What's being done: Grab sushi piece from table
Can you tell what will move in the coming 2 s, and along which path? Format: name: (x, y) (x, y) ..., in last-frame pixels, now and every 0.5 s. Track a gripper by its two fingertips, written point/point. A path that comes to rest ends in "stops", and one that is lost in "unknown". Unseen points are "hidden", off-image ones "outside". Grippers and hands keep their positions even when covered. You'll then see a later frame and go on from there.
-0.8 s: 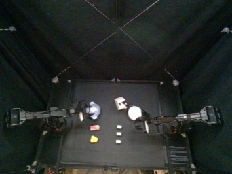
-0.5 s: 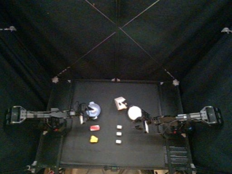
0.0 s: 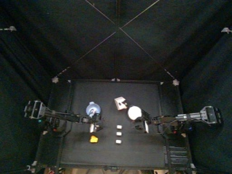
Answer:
robot's left gripper: (107, 122)/(106, 130) (117, 124)/(115, 132) (120, 124)/(119, 133) stops

